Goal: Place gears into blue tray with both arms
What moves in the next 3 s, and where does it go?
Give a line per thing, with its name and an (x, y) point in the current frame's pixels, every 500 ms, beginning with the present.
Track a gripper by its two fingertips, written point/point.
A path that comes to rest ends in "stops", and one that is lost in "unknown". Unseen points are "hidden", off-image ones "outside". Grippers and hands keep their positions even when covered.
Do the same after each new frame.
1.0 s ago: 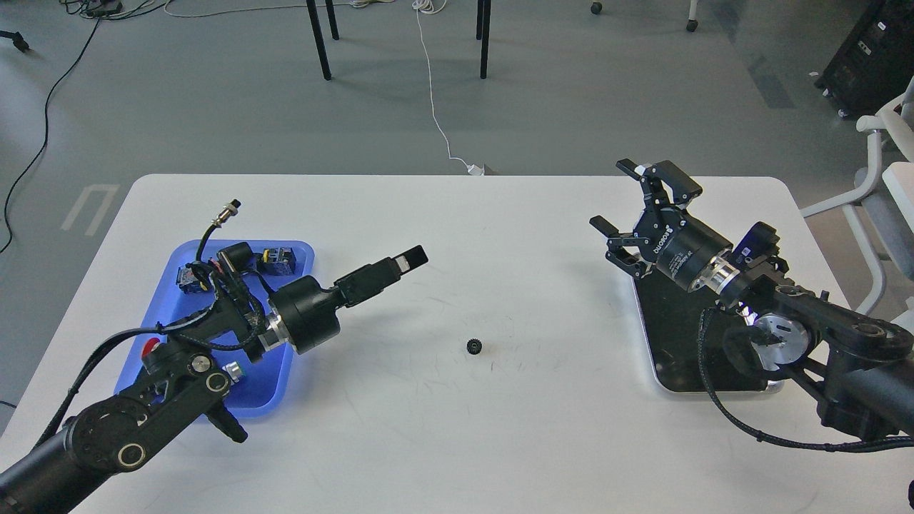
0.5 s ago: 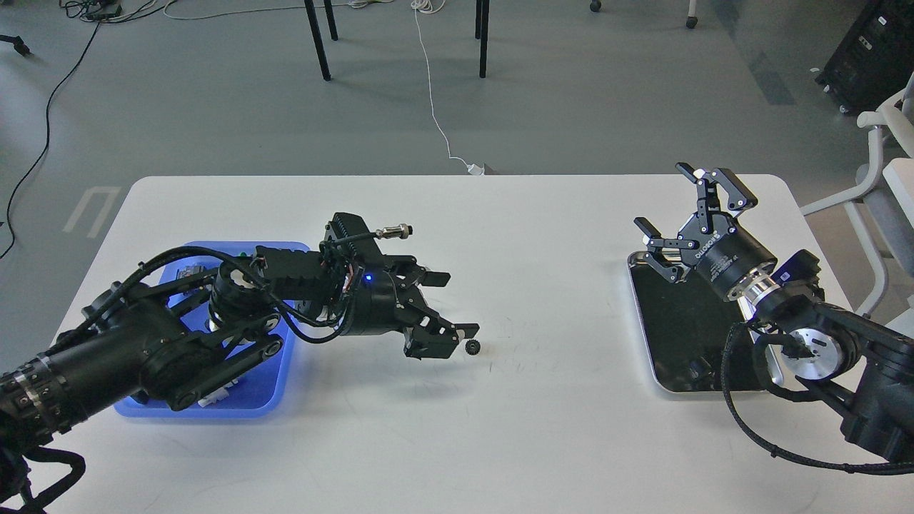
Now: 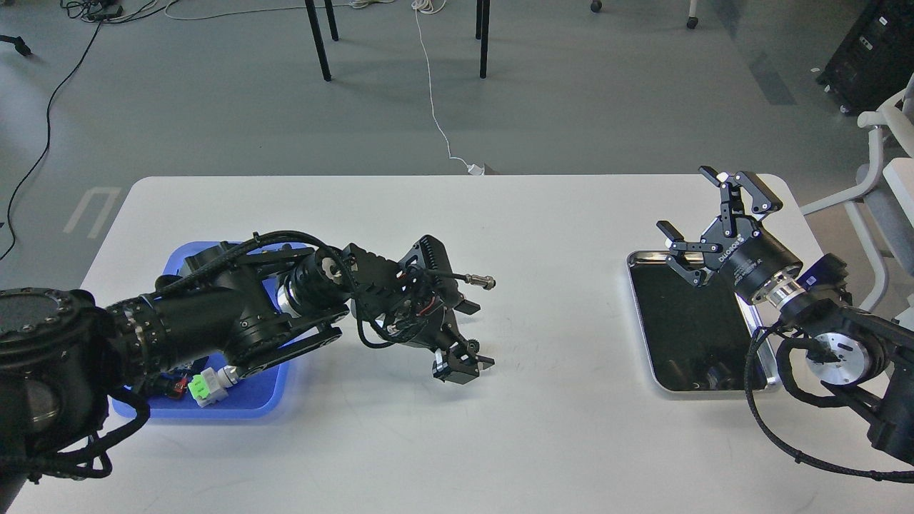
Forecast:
small black gear: (473, 347) (468, 342) (458, 328) (430, 308) hidden hidden (236, 333)
robot's left gripper: (491, 362)/(477, 316) (480, 356)/(473, 335) (475, 345)/(474, 341) (415, 306)/(413, 301) (254, 304)/(250, 298) (253, 336)/(229, 301) (322, 217)/(283, 196)

